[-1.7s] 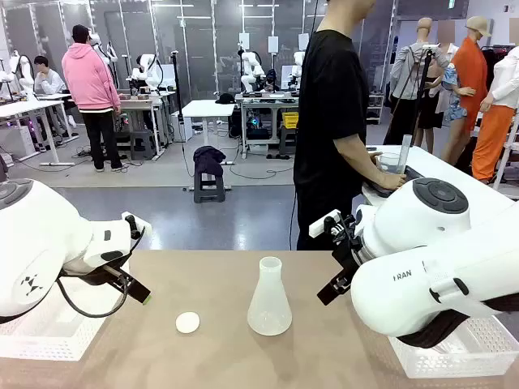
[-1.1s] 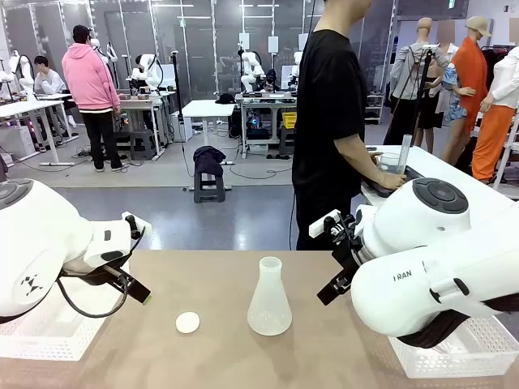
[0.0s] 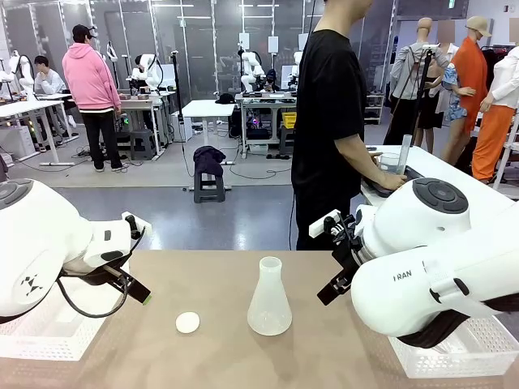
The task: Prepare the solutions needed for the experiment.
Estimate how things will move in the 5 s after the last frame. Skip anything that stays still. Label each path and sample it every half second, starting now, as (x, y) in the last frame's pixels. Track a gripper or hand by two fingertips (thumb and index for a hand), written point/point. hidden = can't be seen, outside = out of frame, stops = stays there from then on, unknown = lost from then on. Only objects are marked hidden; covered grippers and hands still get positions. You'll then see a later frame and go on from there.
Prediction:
plastic graduated cylinder: (403, 160) (403, 160) (403, 160) (403, 160) (403, 160) (403, 160) (387, 159) (355, 159) (301, 165) (252, 170) (234, 178)
clear plastic beaker: (389, 166) (389, 166) (389, 166) (389, 166) (389, 166) (389, 166) (388, 165) (379, 165) (336, 173) (291, 182) (284, 187)
hand on the left: (405, 175)/(406, 182) (404, 175)/(406, 182) (404, 175)/(406, 182) (404, 175)/(405, 182) (404, 175)/(405, 182) (404, 175)/(405, 182) (388, 172)/(390, 180) (358, 169)/(359, 179) (304, 177)/(305, 185) (256, 183)/(254, 192) (239, 191)/(236, 201)
hand on the right: (375, 158)/(381, 153) (375, 158)/(381, 153) (375, 158)/(381, 153) (375, 158)/(381, 153) (375, 158)/(382, 153) (375, 157)/(381, 152) (375, 153)/(382, 151) (372, 150)/(379, 152) (341, 157)/(349, 161) (297, 165)/(305, 171) (292, 169)/(299, 177)
robot's left gripper: (147, 301)/(120, 283) (147, 301)/(120, 283) (152, 286)/(125, 269) (137, 265)/(117, 264) (133, 261)/(116, 263) (133, 231)/(129, 245) (124, 222)/(135, 249) (120, 213)/(132, 245) (118, 218)/(129, 250) stops
robot's right gripper: (352, 279)/(324, 300) (352, 279)/(324, 300) (352, 257)/(323, 277) (349, 245)/(318, 244) (348, 246)/(319, 238) (334, 240)/(313, 221) (324, 241)/(317, 216) (321, 241)/(318, 213) (322, 242)/(319, 214) (344, 239)/(335, 227) (370, 251)/(372, 263)

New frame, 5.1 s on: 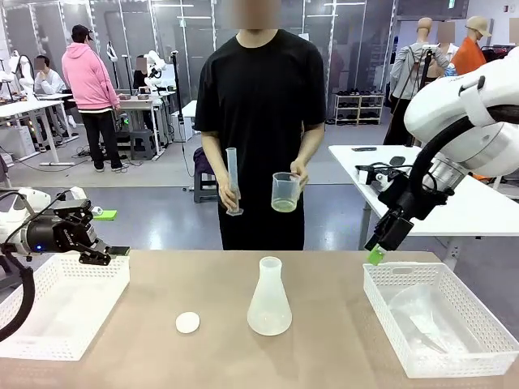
clear plastic funnel: (418, 314) (418, 314) (418, 314) (418, 314) (421, 314) (428, 313) (431, 312) (422, 311) (417, 310) stops
plastic graduated cylinder: (233, 182) (234, 192) (218, 206) (206, 213) (202, 219) (208, 221) (215, 222) (220, 220) (228, 220) stops
clear plastic beaker: (285, 192) (294, 210) (284, 222) (275, 225) (270, 229) (270, 233) (272, 236) (276, 234) (282, 232) stops
hand on the left: (238, 194)/(235, 205) (241, 208)/(236, 220) (226, 222)/(222, 235) (216, 229)/(211, 238) (212, 232)/(206, 240) (218, 231)/(212, 240) (225, 230)/(217, 239) (230, 228)/(223, 238) (236, 228)/(229, 237) stops
hand on the right: (294, 172)/(301, 181) (302, 187)/(311, 197) (290, 196)/(301, 207) (282, 199)/(292, 209) (277, 202)/(287, 212) (279, 208)/(289, 217) (282, 210)/(291, 220) (286, 208)/(295, 218) (290, 206)/(300, 217) stops
robot's right gripper: (369, 251)/(371, 262) (366, 250)/(368, 259) (394, 253)/(408, 273) (399, 267)/(416, 286) (409, 287)/(427, 303) (420, 295)/(439, 309) (417, 278)/(436, 293) (424, 276)/(441, 289) (419, 281)/(434, 294) (413, 291)/(428, 301) (414, 292)/(423, 298)

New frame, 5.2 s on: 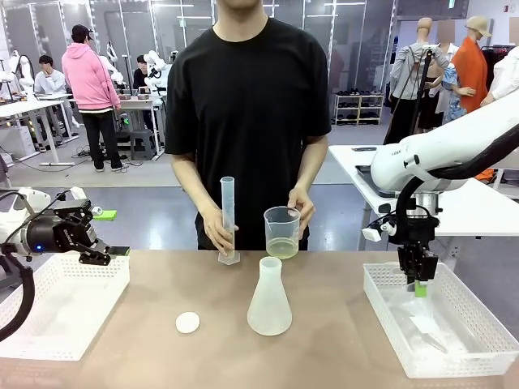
clear plastic funnel: (417, 310) (415, 309) (416, 300) (409, 243) (412, 203) (407, 203) (387, 198) (313, 180) (267, 177) stops
plastic graduated cylinder: (229, 220) (230, 220) (230, 220) (222, 219) stops
hand on the left: (237, 228)/(231, 237) (238, 228)/(232, 237) (238, 228)/(232, 237) (232, 226)/(225, 237) stops
robot's right gripper: (415, 294)/(421, 297) (418, 296)/(420, 297) (418, 284)/(419, 285) (411, 233)/(411, 234) (410, 194)/(410, 195) (409, 197)/(409, 198) (384, 186)/(384, 188) (310, 171)/(310, 173) (277, 174)/(278, 176) stops

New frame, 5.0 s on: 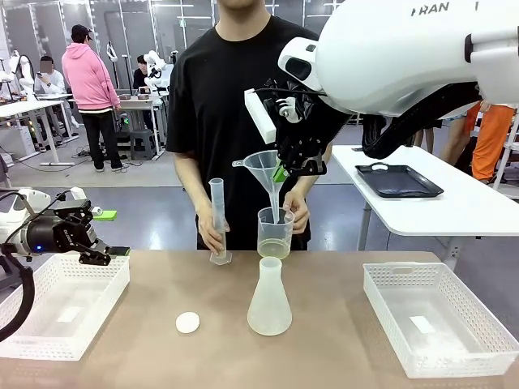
clear plastic funnel: (266, 178) (267, 193) (268, 207) (266, 214) (267, 224) (268, 234) (268, 248) (270, 252) stops
hand on the right: (285, 208)/(294, 218) (287, 207)/(295, 217) (288, 207)/(296, 216) (289, 206)/(299, 215) (289, 205)/(300, 216) (290, 205)/(300, 216) (292, 205)/(301, 216) stops
robot's right gripper: (277, 176)/(278, 178) (280, 193)/(281, 195) (278, 208)/(279, 210) (275, 217)/(276, 219) (276, 227)/(277, 229) (278, 238)/(279, 240) (278, 253)/(278, 255) (277, 257)/(279, 261) (274, 249)/(282, 272) (275, 247)/(285, 275) (275, 247)/(285, 275)

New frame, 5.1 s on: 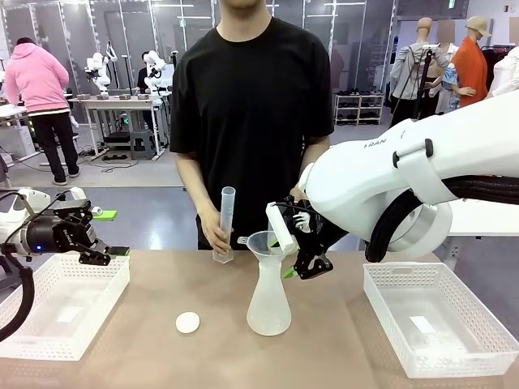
plastic graduated cylinder: (225, 225) (225, 222) (224, 220) (225, 216) (228, 211) (228, 210) (228, 208) (228, 206) (228, 203) stops
clear plastic beaker: (285, 230) (288, 225) (292, 220) (296, 216) (300, 212) (303, 212) stops
hand on the left: (232, 230)/(225, 238) (228, 222)/(224, 234) (224, 214)/(223, 230) (222, 207)/(220, 225) (221, 202)/(216, 218) (221, 199)/(214, 216) (220, 195)/(213, 212) (219, 193)/(212, 210) (219, 189)/(212, 206) (220, 184)/(212, 202) (221, 183)/(212, 200)
hand on the right: (294, 203)/(305, 214) (296, 196)/(308, 208) (298, 190)/(311, 201) (300, 185)/(313, 196) (301, 181)/(311, 190) (294, 183)/(306, 191) (289, 183)/(301, 189) (285, 182)/(297, 187) (281, 182)/(293, 187) (276, 185)/(287, 187) (273, 186)/(283, 188)
robot's right gripper: (275, 247)/(285, 275) (273, 237)/(284, 265) (290, 199)/(297, 228) (352, 182)/(351, 205) (355, 181)/(353, 204) (386, 195)/(376, 207) (400, 210)/(383, 200) (391, 220)/(378, 200) (394, 234)/(384, 209) (385, 240)/(378, 212) (383, 237)/(377, 209)

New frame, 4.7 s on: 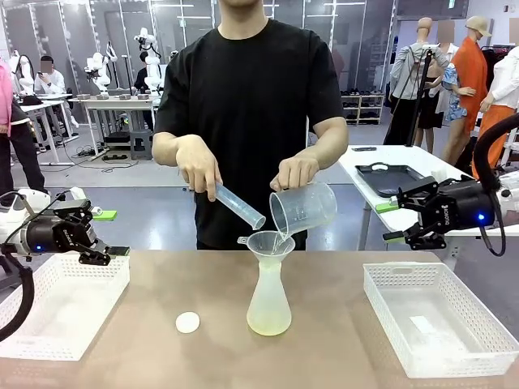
plastic graduated cylinder: (229, 200) (229, 200) (229, 202) (224, 197) (219, 204) (216, 211) (212, 209) (245, 202) (293, 217) (343, 238) (392, 259)
clear plastic beaker: (303, 208) (303, 209) (304, 210) (304, 202) (302, 217) (300, 227) (294, 227) (339, 220) (373, 238) (401, 261) (430, 284)
hand on the left: (221, 183)/(212, 200) (221, 182)/(212, 200) (221, 185)/(212, 202) (215, 190)/(217, 210) (216, 205)/(219, 222) (217, 218)/(221, 232) (212, 216)/(217, 230) (248, 208)/(253, 222) (286, 218)/(294, 230) (321, 233)/(332, 244) (357, 248)/(371, 257)
hand on the right: (273, 186)/(284, 187) (272, 186)/(282, 188) (273, 186)/(284, 188) (302, 165)/(316, 177) (305, 186)/(318, 196) (304, 201)/(315, 208) (297, 202)/(307, 208) (333, 196)/(345, 200) (367, 207)/(382, 213) (397, 223)/(415, 232) (427, 238)/(448, 250)
robot's right gripper: (383, 238)/(377, 210) (382, 237)/(376, 210) (382, 237)/(376, 210) (382, 237)/(377, 210) (382, 237)/(376, 210) (382, 237)/(376, 210) (380, 237)/(373, 211) (342, 241)/(327, 219) (306, 250)/(287, 232) (303, 250)/(282, 233) (302, 254)/(279, 239)

